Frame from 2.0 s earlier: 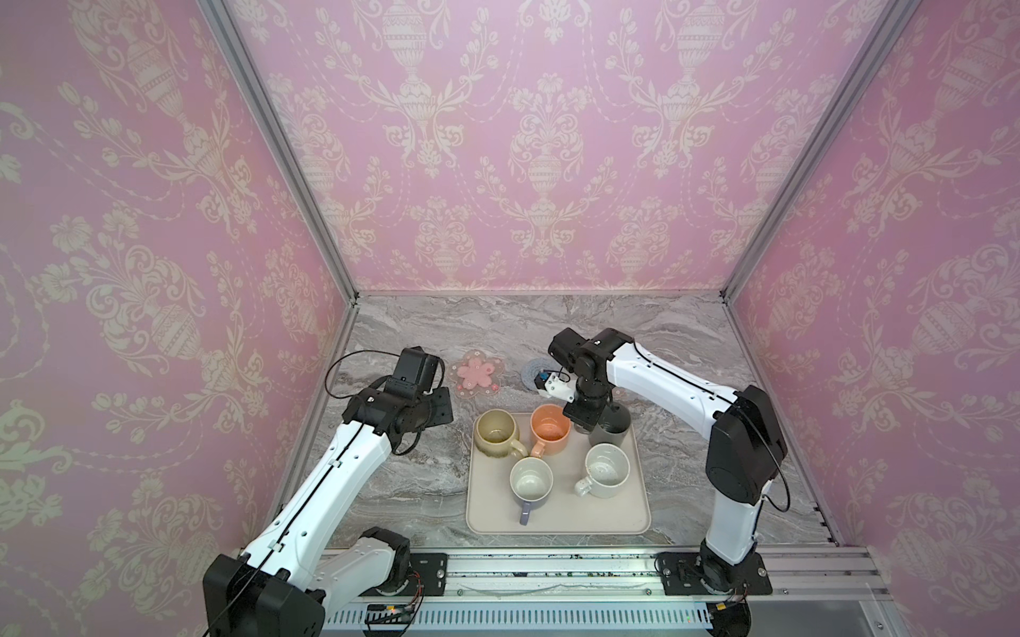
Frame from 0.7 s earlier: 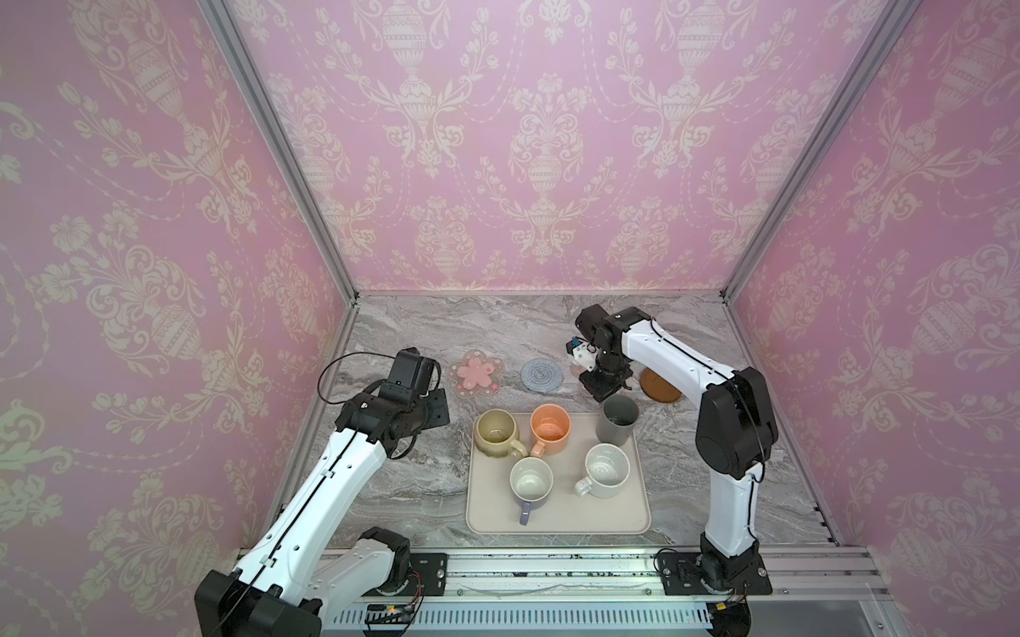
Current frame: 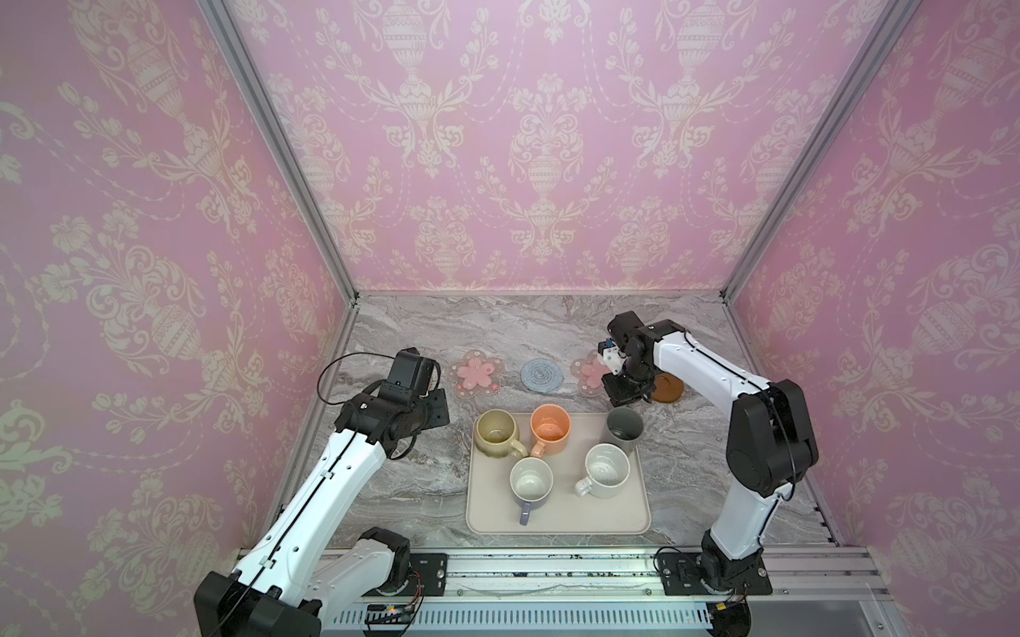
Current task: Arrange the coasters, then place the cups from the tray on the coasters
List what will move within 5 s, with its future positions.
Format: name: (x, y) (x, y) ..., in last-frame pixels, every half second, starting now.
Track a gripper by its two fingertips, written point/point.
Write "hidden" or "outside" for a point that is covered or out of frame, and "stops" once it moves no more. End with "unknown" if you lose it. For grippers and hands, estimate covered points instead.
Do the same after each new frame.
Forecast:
dark grey mug: (622, 430) (622, 430) (620, 430) (610, 429) (599, 428) (590, 428) stops
robot's right gripper: (615, 404)/(615, 404) (634, 384)/(635, 384) (663, 425)/(663, 425) (637, 430)/(637, 430) (615, 437)/(616, 437) (622, 420)/(624, 420) (608, 378)/(615, 379) (611, 410)/(618, 410) (617, 417)/(631, 417) (624, 429)/(642, 426) (624, 440)/(638, 428)

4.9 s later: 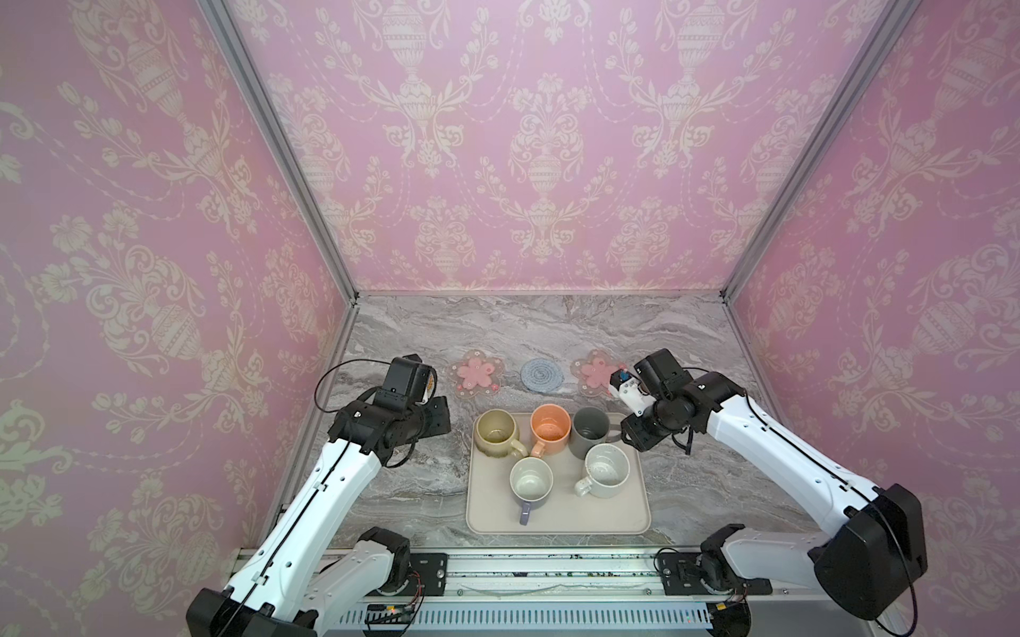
dark grey mug: (591, 432) (591, 432) (591, 432) (589, 429) (589, 419) (591, 404) (577, 361) (545, 354) stops
robot's right gripper: (624, 440)/(638, 429) (616, 442)/(625, 426) (609, 441)/(617, 425) (608, 444)/(612, 435) (608, 441)/(610, 437) (605, 421)/(609, 418) (586, 379)/(590, 377) (554, 368)/(558, 367) stops

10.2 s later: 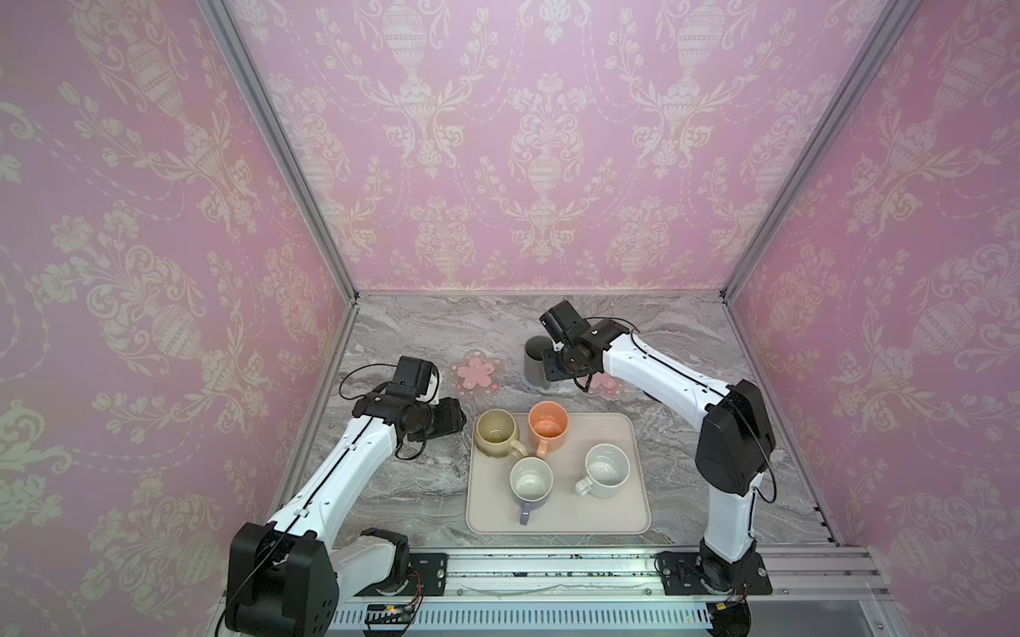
robot's left gripper: (443, 426)/(465, 420) (439, 432)/(462, 427) (454, 464)/(477, 463) (469, 461)/(493, 460) (498, 452)/(520, 449) (506, 451)/(529, 447) (508, 454)/(530, 450) (495, 461)/(515, 456) (473, 478)/(493, 474) (453, 488)/(474, 485) (476, 481)/(496, 484)
robot's right gripper: (549, 370)/(564, 367) (576, 380)/(592, 377) (608, 409)/(623, 408) (614, 419)/(630, 417) (624, 424)/(641, 423) (623, 428)/(642, 426) (622, 431)/(641, 428) stops

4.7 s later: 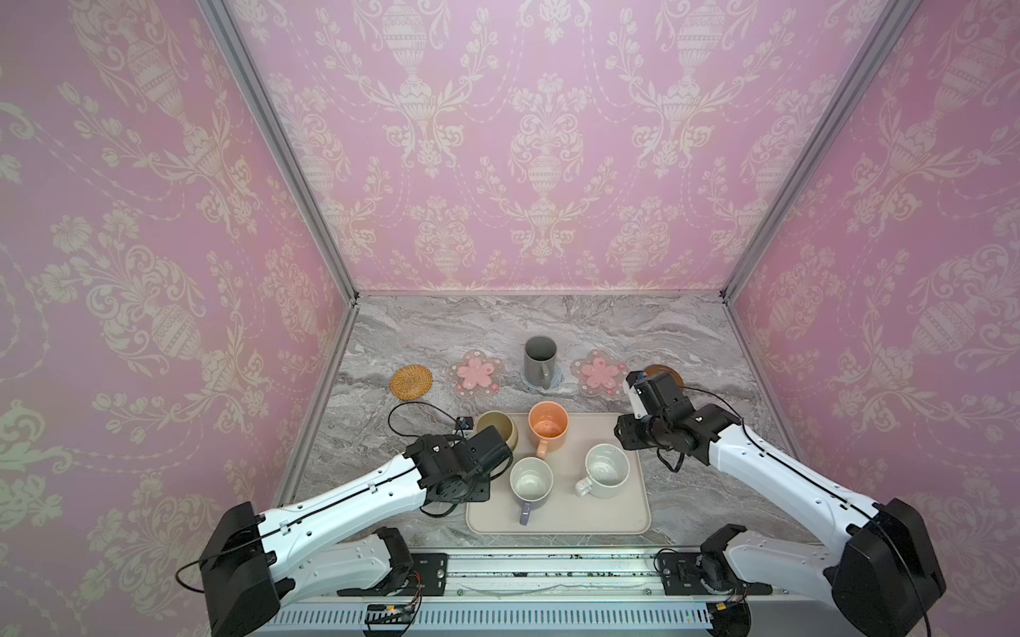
robot's left gripper: (459, 486)/(480, 486) (484, 478)/(504, 480) (487, 474)/(507, 478) (469, 468)/(490, 470) (469, 467)/(491, 470) (477, 465)/(498, 469) (482, 461)/(503, 464) (480, 462)/(501, 464) (480, 461)/(502, 463) (482, 461)/(500, 463) (486, 461)/(493, 462)
robot's right gripper: (616, 432)/(633, 429) (617, 431)/(634, 428) (617, 431)/(635, 428) (617, 431)/(634, 429) (615, 430)/(633, 427) (621, 423)/(643, 420) (623, 418)/(649, 416) (627, 401)/(654, 401) (628, 398)/(640, 399) stops

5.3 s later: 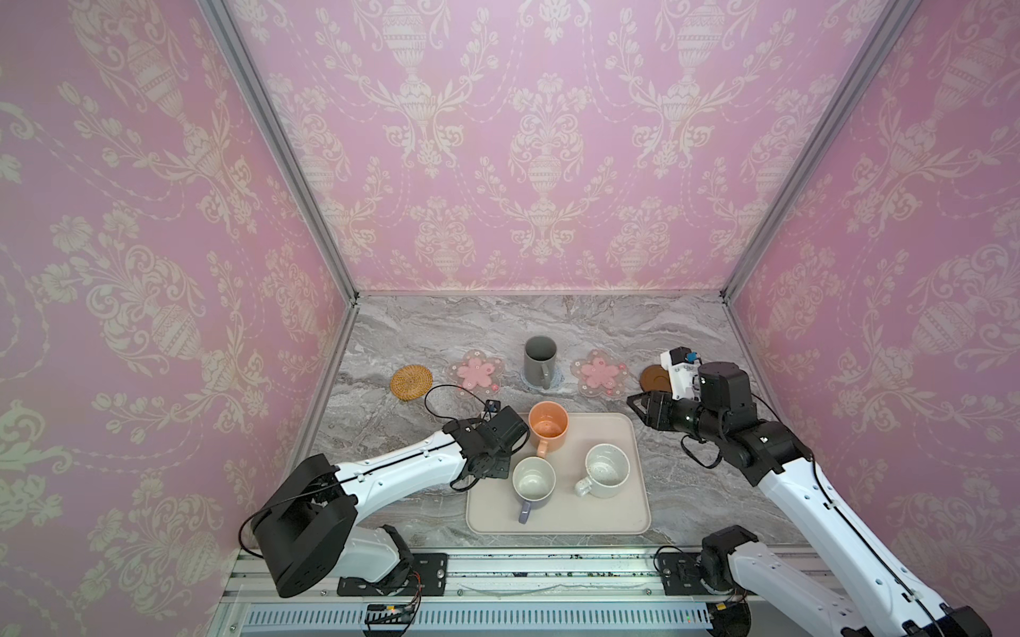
robot's left gripper: (486, 460)/(493, 461) (478, 452)/(485, 454) (469, 427)/(476, 428) (467, 406)/(474, 406) (465, 388)/(472, 389) stops
robot's right gripper: (628, 399)/(641, 401) (630, 401)/(643, 402) (633, 405)/(646, 407) (638, 409)/(653, 412) (640, 405)/(655, 408) (645, 407)/(660, 410) stops

